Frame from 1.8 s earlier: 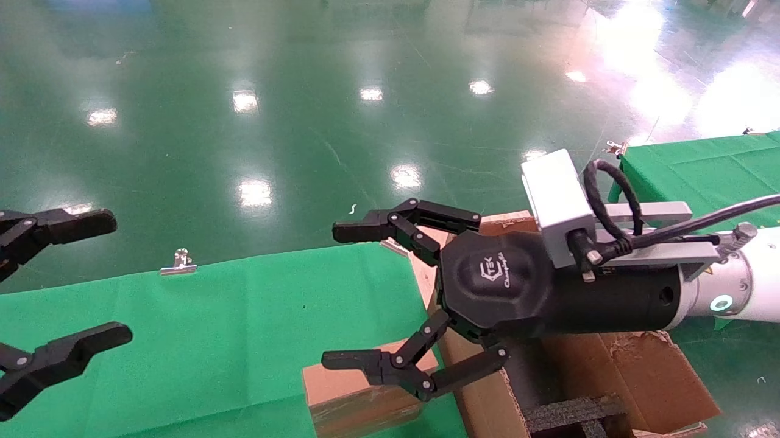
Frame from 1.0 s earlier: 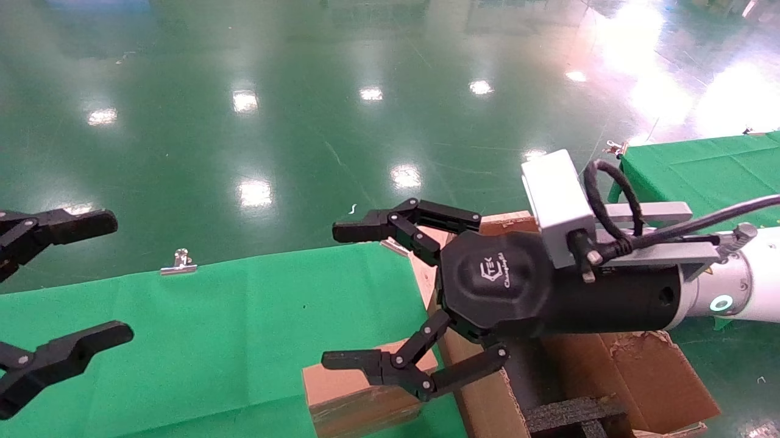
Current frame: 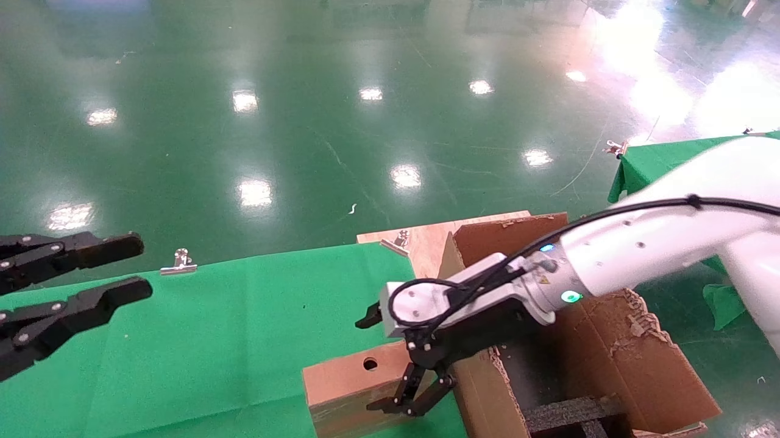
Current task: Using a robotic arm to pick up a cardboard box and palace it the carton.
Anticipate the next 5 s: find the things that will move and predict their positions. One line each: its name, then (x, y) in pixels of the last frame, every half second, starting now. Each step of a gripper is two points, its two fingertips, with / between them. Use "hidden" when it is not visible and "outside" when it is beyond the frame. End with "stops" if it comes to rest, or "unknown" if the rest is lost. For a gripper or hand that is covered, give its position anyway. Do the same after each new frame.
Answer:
small brown cardboard box: (369, 389) (369, 389) (369, 389) (368, 392) (363, 383) (358, 325) (376, 221) (466, 213) (598, 249) (624, 273) (625, 282)
robot's left gripper: (45, 306)/(36, 254) (48, 285)/(46, 270) (48, 282)/(46, 272) (47, 298)/(40, 259) (35, 326)/(21, 243) (24, 342)/(8, 237) stops
robot's right gripper: (373, 403)/(362, 338) (390, 403)/(370, 345) (395, 405)/(373, 350) (389, 401)/(372, 358) (380, 386)/(373, 366) (369, 302)/(366, 289) (385, 212)/(383, 199) (479, 192)/(478, 179) (609, 229)/(611, 218) (646, 258)/(648, 248) (644, 259)/(646, 251)

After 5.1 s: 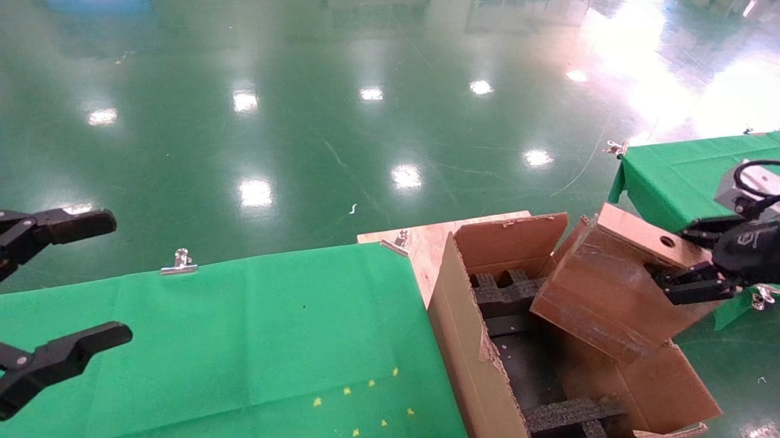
small brown cardboard box: (625, 283) (634, 299) (635, 306) (628, 305) (625, 309) (620, 313) (614, 317) (607, 320) (595, 328) (589, 338) (584, 348)
robot's right gripper: (645, 261)/(649, 254) (651, 276)/(657, 271) (646, 283)/(652, 280) (639, 282)/(646, 280) (621, 291)/(628, 289) (630, 289)/(637, 287) (624, 297)/(631, 295) (617, 298)/(624, 297) (602, 309)/(609, 307) (592, 326)/(598, 325) (584, 346)/(590, 344)

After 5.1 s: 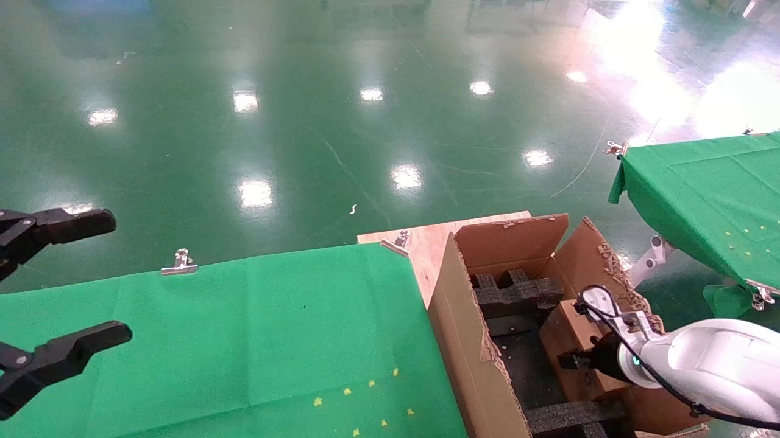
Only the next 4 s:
small brown cardboard box: (584, 350) (583, 353) (571, 355) stops
robot's right gripper: (584, 349)/(590, 348) (583, 351)/(591, 349) (578, 339)/(599, 334) (547, 284)/(582, 275) (485, 206)/(525, 196) (477, 203)/(518, 193) (447, 240)/(484, 224) (399, 282)/(429, 255) (350, 316)/(372, 268)

